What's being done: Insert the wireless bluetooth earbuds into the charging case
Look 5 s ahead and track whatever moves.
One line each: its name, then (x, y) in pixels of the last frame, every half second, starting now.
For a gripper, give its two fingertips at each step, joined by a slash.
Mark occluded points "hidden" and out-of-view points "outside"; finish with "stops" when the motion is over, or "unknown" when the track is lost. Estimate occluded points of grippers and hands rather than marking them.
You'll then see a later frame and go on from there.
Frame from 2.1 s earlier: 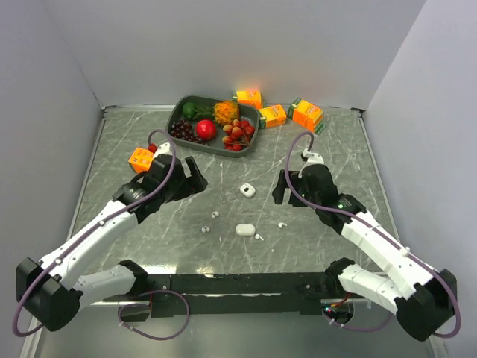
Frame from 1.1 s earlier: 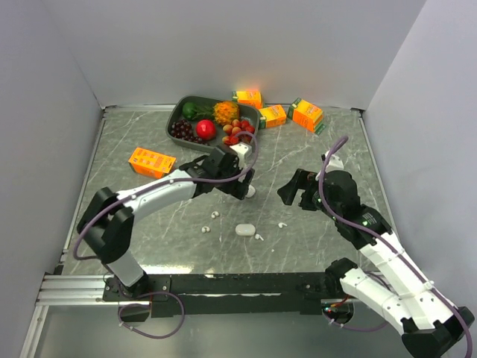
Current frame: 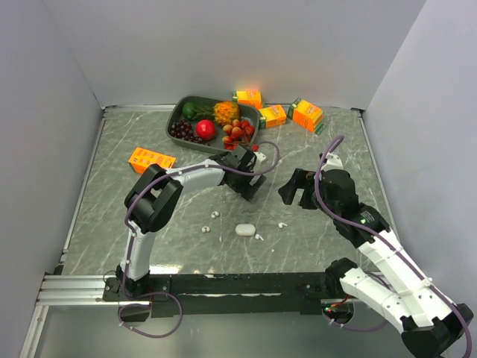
robot's left gripper: (235, 184)/(252, 198) (242, 188)/(254, 200) (241, 189)/(251, 198) (231, 203)/(240, 214) (231, 211)/(239, 224) (232, 215)/(240, 230) (232, 215)/(239, 229) (228, 214)/(237, 229) (227, 213)/(235, 227) stops
robot's right gripper: (280, 190)/(303, 192) (281, 190)/(304, 193) (283, 190)/(306, 193) (268, 201)/(289, 199) (240, 217)/(260, 207) (231, 220)/(251, 212) (230, 218)/(251, 211) (232, 217)/(253, 210) (237, 212)/(257, 206) (232, 212)/(247, 208) (232, 211)/(239, 209)

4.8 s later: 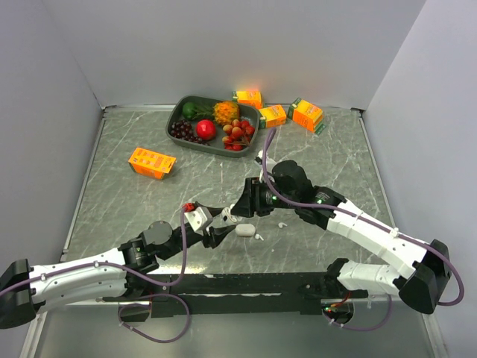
white charging case with dark spot: (230, 215) (232, 215) (238, 208) (244, 221) (243, 229) (239, 233) (238, 234) (236, 232) (229, 224) (224, 225) (221, 226)
robot's left gripper: (226, 211)/(235, 225) (225, 211)/(234, 225) (217, 204)/(234, 228) (225, 210)/(236, 237) (235, 222)/(243, 248) (238, 228)/(242, 247) (240, 234)/(242, 245) (240, 235)/(242, 244) (230, 226)/(232, 234) (227, 229)/(229, 236) (225, 231)/(227, 238)
robot's right gripper: (231, 211)/(240, 210) (234, 210)/(236, 210) (240, 203)/(242, 202) (248, 212)/(250, 209) (243, 221)/(244, 218) (237, 226)/(238, 223) (235, 227)/(235, 224) (233, 232)/(236, 218) (250, 211)/(266, 188) (275, 215)/(293, 214) (273, 221)/(290, 219)

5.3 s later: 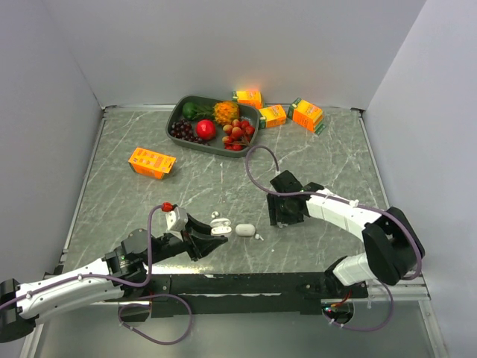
robot's right gripper: (273, 224)/(289, 222) (274, 224)/(287, 223) (279, 222)/(285, 223) (266, 220)/(276, 223) (265, 215)/(283, 217) (264, 219)/(279, 216) (255, 238)/(267, 231) (253, 236)/(262, 229) (253, 238)/(262, 231) (254, 238)/(260, 234) (254, 237)/(258, 234)

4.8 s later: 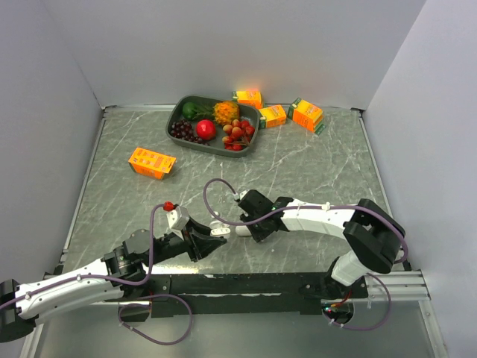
white charging case with dark spot: (220, 228) (219, 226) (216, 210) (223, 203) (227, 199) (229, 198) (230, 198) (230, 200) (230, 199) (224, 201) (216, 204)
white stemmed earbud: hidden hidden hidden (241, 182) (238, 188) (238, 191) (236, 193) (236, 196) (235, 199) (229, 202) (221, 205)
robot's left gripper: (224, 233)/(226, 239) (223, 232)/(226, 238) (222, 214)/(226, 219) (228, 206)/(232, 212) (232, 202)/(236, 208) (234, 201)/(239, 207) (235, 202)/(239, 208) (235, 203)/(240, 209) (235, 203)/(239, 209) (228, 202)/(232, 208) (222, 208)/(226, 214)
robot's right gripper: (255, 237)/(259, 235) (254, 226)/(257, 224) (241, 190)/(245, 189) (238, 183)/(242, 180) (236, 189)/(239, 186) (236, 192)/(240, 189) (234, 194)/(238, 191) (233, 197)/(239, 192) (232, 199)/(244, 189) (263, 177)/(280, 175) (266, 225)/(280, 223)

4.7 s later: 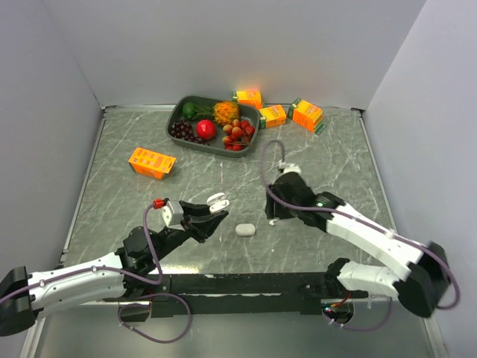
white stemmed earbud: (273, 222) (273, 222) hidden hidden (270, 211) (270, 211) (270, 211) hidden hidden hidden (253, 215)
robot's right gripper: (266, 210)/(282, 209) (268, 228)/(278, 227) (274, 229)/(274, 229) (272, 223)/(272, 223) (263, 201)/(267, 201) (264, 206)/(276, 205) (264, 210)/(275, 208) (267, 212)/(275, 210) (267, 213)/(270, 213) (254, 215)/(257, 216) (247, 210)/(256, 215)

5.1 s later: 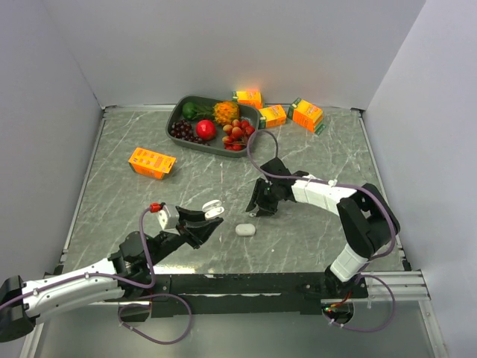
robot's left gripper: (218, 212)/(222, 218) (218, 213)/(222, 219) (220, 215)/(224, 221) (220, 215)/(224, 221) (220, 215)/(224, 221) (220, 215)/(224, 221) (219, 211)/(223, 217) (222, 209)/(226, 214) (225, 209)/(229, 215) stops
robot's right gripper: (247, 210)/(257, 214) (249, 206)/(256, 203) (251, 213)/(259, 207) (247, 215)/(254, 210) (250, 216)/(254, 213) (250, 213)/(252, 211) (245, 180)/(248, 179) (234, 185)/(236, 183) (221, 198)/(223, 196) (216, 201)/(218, 198) (215, 200)/(218, 197)

